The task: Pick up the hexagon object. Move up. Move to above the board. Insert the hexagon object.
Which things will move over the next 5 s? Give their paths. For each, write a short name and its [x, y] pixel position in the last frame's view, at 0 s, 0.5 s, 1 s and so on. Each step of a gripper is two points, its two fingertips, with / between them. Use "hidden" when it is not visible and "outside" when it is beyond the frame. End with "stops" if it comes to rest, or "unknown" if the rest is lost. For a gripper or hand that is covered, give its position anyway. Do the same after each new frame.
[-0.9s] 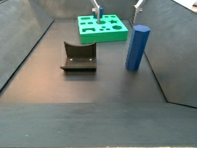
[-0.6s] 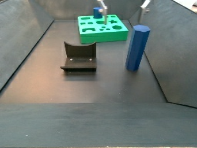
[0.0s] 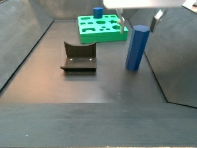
blue hexagonal prism: [137, 48] [136, 48] [137, 46] [139, 44] [138, 29] [136, 14] [130, 2] [120, 0] hidden [116, 0] [117, 3]
gripper: [123, 32]/[149, 31] [130, 40]/[145, 39] [132, 38]/[143, 38] [135, 35]/[146, 35] [137, 25]/[148, 25] [133, 2]/[145, 2] outside outside outside outside outside

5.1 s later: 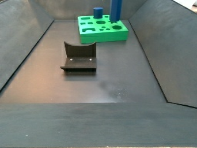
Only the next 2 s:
blue hexagonal prism: [117, 4] [119, 7] [121, 12] [119, 13] [117, 17]
gripper: outside outside [117, 1]/[125, 1] [115, 3]/[123, 2] [112, 12]/[120, 12]

